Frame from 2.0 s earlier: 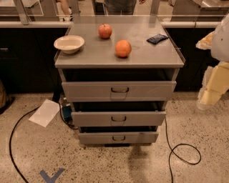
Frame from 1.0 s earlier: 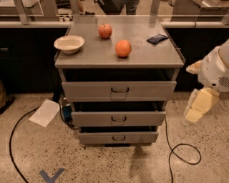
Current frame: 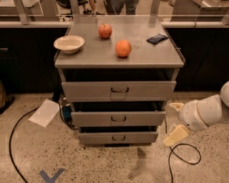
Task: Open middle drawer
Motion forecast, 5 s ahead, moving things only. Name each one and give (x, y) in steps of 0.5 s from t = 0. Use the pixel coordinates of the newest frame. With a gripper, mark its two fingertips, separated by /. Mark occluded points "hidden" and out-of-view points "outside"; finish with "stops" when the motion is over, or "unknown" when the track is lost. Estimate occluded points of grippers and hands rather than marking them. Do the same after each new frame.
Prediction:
robot gripper: (169, 105)/(164, 144) (169, 105)/(165, 146) (166, 106)/(160, 146) (157, 106)/(148, 143) (151, 108)/(141, 142) (148, 111)/(139, 142) (146, 113)/(136, 142) (141, 109)/(131, 137) (137, 108)/(127, 133) stops

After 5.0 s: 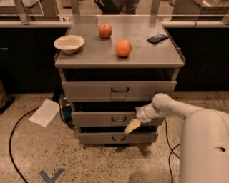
gray drawer with dark handle: (118, 107) (118, 111) (118, 114) (118, 116) (118, 118) (118, 118) (118, 118) (119, 118) (119, 120) (119, 124) (119, 124)
robot gripper: (135, 109)/(126, 133) (136, 112)/(127, 135) (136, 116)/(128, 139) (137, 120)/(130, 145) (138, 125)/(131, 150) (137, 124)/(131, 150) (136, 119)/(129, 145) (134, 121)/(128, 145) (135, 124)/(129, 149) (137, 129)/(132, 153) (136, 129)/(132, 154)

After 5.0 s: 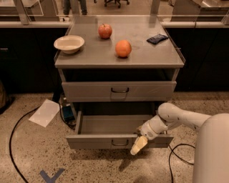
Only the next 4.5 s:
gray drawer with dark handle: (119, 124) (119, 126) (119, 130) (119, 131) (119, 133) (120, 135) (120, 137) (120, 140) stops
robot gripper: (136, 129)/(132, 154) (138, 133)/(137, 162) (138, 140)/(141, 170) (135, 142)/(139, 172) (136, 145)/(141, 175) (137, 148)/(143, 179) (136, 152)/(145, 182) (136, 156)/(147, 182) (136, 158)/(147, 182) (136, 159)/(147, 182)

